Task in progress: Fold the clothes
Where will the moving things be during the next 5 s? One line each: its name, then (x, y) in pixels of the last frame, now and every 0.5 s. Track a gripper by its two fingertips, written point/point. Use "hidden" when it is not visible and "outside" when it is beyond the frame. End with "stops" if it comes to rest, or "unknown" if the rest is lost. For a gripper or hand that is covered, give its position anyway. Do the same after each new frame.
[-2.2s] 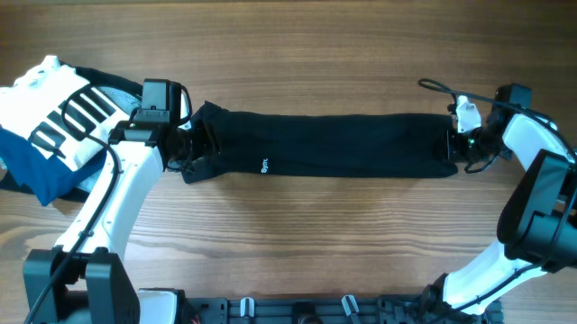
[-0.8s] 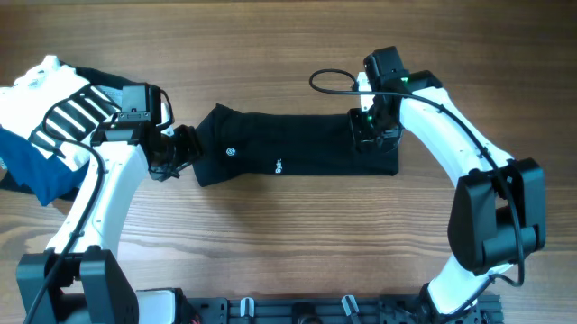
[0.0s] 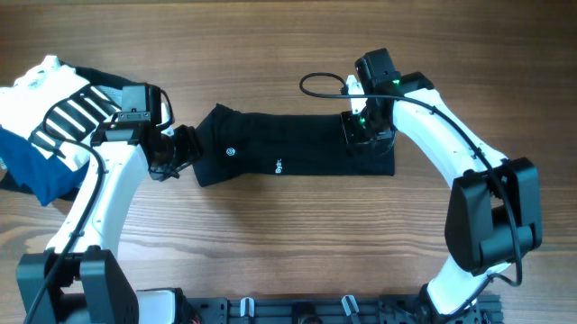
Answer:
black garment with white logo: (293, 144) (293, 144) (293, 144) (293, 144) (293, 144) (296, 141) (249, 150) (279, 149) (289, 150) (292, 150) (302, 151)
robot's left gripper: (179, 164)/(204, 151) (179, 164)/(204, 151) (190, 157)/(220, 145) (215, 149)/(244, 141) (215, 145)/(241, 138) (227, 139)/(228, 138) (174, 143)/(175, 143) (243, 122)/(244, 122) (281, 134)/(282, 134) (288, 121)/(289, 121) (305, 121)/(325, 125)
robot's right gripper: (346, 140)/(351, 139) (341, 136)/(363, 134) (354, 132)/(380, 131) (355, 135)/(381, 135) (355, 136)/(381, 136) (355, 137)/(382, 137) (387, 134)/(413, 137) (382, 140)/(408, 142) stops

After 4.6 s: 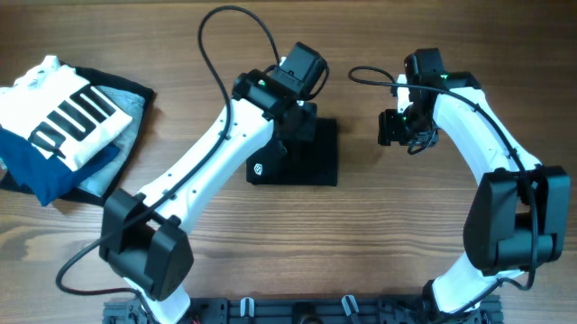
robot's left gripper: (293, 125)/(294, 125) (290, 101)/(311, 103) (239, 94)/(255, 91) (252, 113)/(266, 111) (258, 131)/(259, 131) (253, 166)/(256, 166) (261, 134)/(266, 133) (269, 155)/(275, 155) (265, 176)/(273, 174) (230, 126)/(270, 120) (275, 141)/(293, 140)
robot's right gripper: (381, 140)/(408, 142) (378, 140)/(404, 140) (324, 142)/(344, 138) (311, 156)/(324, 153) (314, 168)/(329, 165) (362, 126)/(383, 121) (319, 148)/(331, 145) (311, 169)/(321, 166) (332, 151)/(342, 148) (331, 154)/(350, 149) (331, 154)/(350, 150)

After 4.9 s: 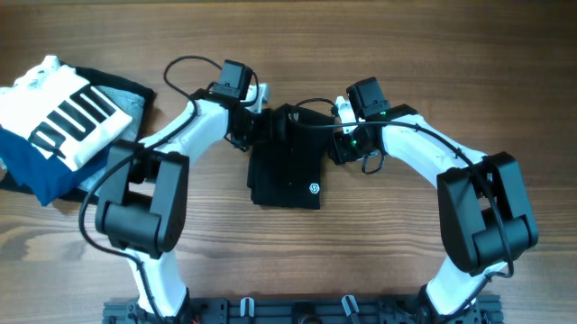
black garment with white logo: (288, 157) (261, 134) (170, 113) (64, 92) (65, 97) (64, 100) (58, 99) stops
robot's left gripper: (263, 138)/(292, 135) (265, 129)/(266, 128) (91, 66)/(93, 65) (32, 81)/(34, 80) outside/(6, 72) (38, 71)/(72, 46) (37, 103)/(63, 75) (49, 76)/(87, 52) (150, 127)/(191, 113) (142, 137)/(191, 130) (141, 172)/(193, 173)
robot's right gripper: (331, 154)/(350, 150) (346, 143)/(367, 141) (376, 119)/(400, 119) (376, 120)/(400, 119) (376, 120)/(400, 120) (376, 120)/(400, 120) (376, 122)/(400, 122) (365, 114)/(405, 118) (404, 112)/(442, 129) (422, 124)/(462, 142) (423, 161)/(466, 173)

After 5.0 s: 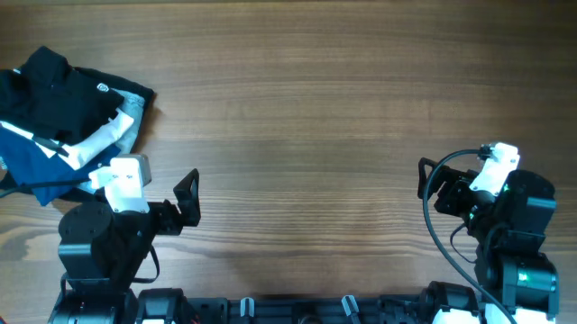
robot's left gripper: (141, 172)/(193, 173) (143, 179)/(195, 180) (146, 188)/(197, 187) (146, 188)/(197, 187) (146, 188)/(197, 188) (146, 188)/(197, 188) (146, 188)/(197, 188) (146, 188)/(197, 188) (146, 190)/(197, 189) (155, 182)/(203, 185) (153, 172)/(200, 173)
robot's right gripper: (423, 161)/(466, 173) (421, 161)/(462, 174) (414, 163)/(455, 176) (420, 161)/(463, 173) (412, 159)/(466, 149) (405, 165)/(461, 151) (391, 175)/(440, 160) stops

